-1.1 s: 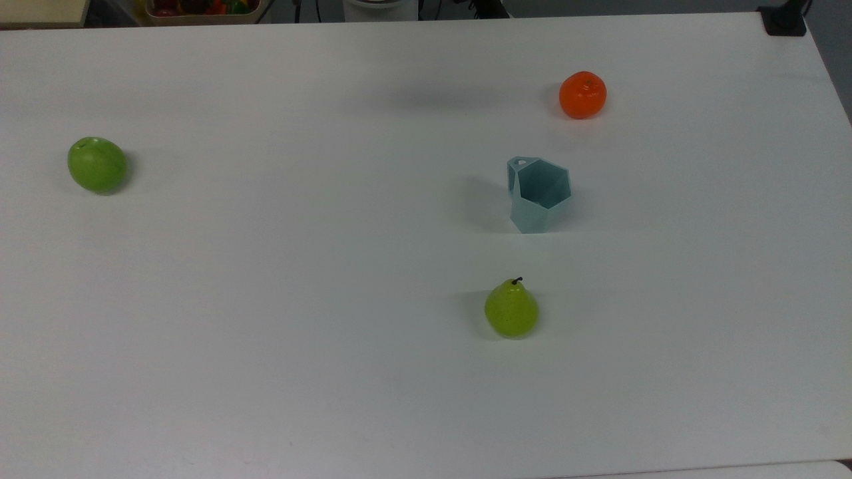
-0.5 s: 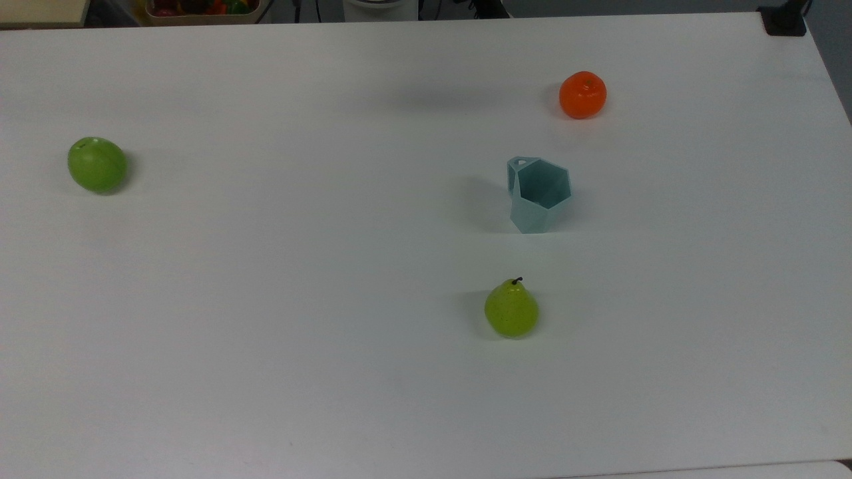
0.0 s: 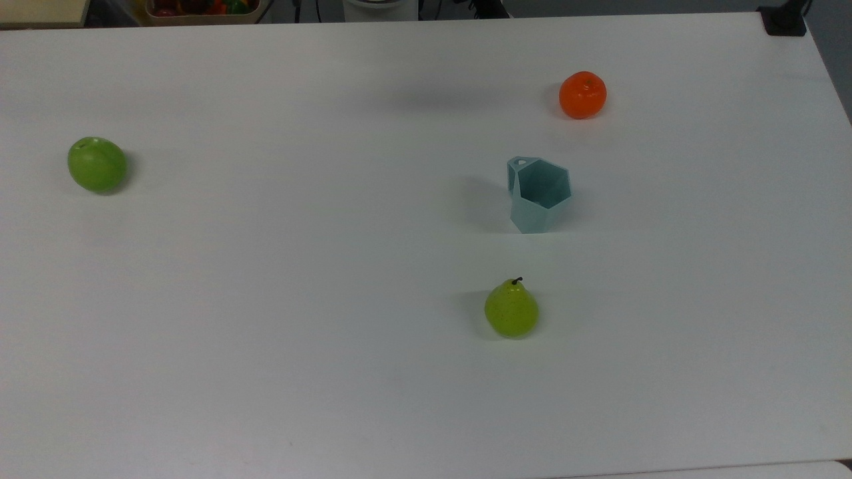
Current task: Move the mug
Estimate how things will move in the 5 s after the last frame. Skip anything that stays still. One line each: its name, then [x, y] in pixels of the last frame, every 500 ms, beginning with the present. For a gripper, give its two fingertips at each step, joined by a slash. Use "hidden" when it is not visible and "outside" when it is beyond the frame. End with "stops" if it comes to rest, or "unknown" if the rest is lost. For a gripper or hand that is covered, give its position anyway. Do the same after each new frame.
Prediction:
gripper: outside outside [305, 8]/outside [360, 25]/[428, 1] [432, 53]/[493, 23] [478, 109]/[535, 83] [497, 156]/[548, 129] [497, 177]/[547, 153] [496, 184]/[538, 165] [505, 183]/[529, 172] [511, 181]/[524, 175]

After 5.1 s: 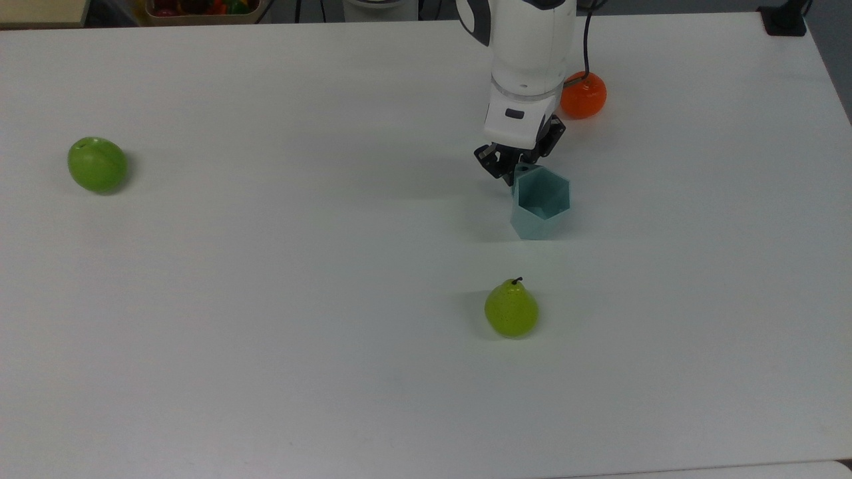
teal hexagonal mug: [541, 202] [542, 201] [537, 184] [488, 135] [395, 102] [321, 98] [287, 119] [286, 154] [288, 162] stops
gripper: [512, 181]/[525, 175] [514, 179]/[527, 174] [515, 167]/[529, 162] [465, 107]/[482, 103] [373, 69]/[391, 67] [302, 69]/[319, 66] [274, 95]/[290, 93] [274, 132]/[289, 130] [276, 137]/[291, 135] [258, 130]/[314, 122] [249, 67]/[313, 62]

